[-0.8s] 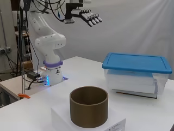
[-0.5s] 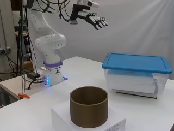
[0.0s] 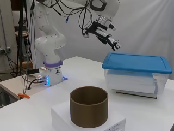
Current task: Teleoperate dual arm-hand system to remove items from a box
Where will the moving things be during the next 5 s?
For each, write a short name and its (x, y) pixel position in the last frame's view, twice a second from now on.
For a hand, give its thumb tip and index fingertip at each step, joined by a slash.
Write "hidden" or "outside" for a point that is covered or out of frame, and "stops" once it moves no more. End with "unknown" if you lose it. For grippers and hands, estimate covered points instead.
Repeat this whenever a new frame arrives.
blue plastic lid: (137, 63) (137, 63) (137, 63) (137, 63) (161, 62) hidden hidden hidden hidden hidden hidden
red and white snack packet: hidden hidden hidden hidden (127, 68) (127, 68) (127, 68) (127, 68) (126, 67) (124, 67) (122, 62)
five-fingered robot hand: (106, 44)/(115, 51) (94, 55)/(99, 55) (99, 61)/(111, 55) (103, 62)/(113, 59) (116, 42)/(119, 41) (124, 39)/(131, 45) (123, 46)/(133, 54) (120, 56)/(131, 62) (114, 63)/(128, 67) (114, 66)/(121, 68) (115, 60)/(117, 61)

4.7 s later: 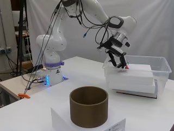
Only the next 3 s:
red and white snack packet: (122, 68) (121, 57) (121, 47) (120, 37) (108, 49) (93, 62) (84, 72)
five-fingered robot hand: (115, 66)/(119, 67) (115, 56)/(117, 57) (114, 47)/(114, 46) (114, 37)/(112, 35) (103, 44)/(99, 43) (86, 55)/(82, 55) (77, 63)/(73, 63)

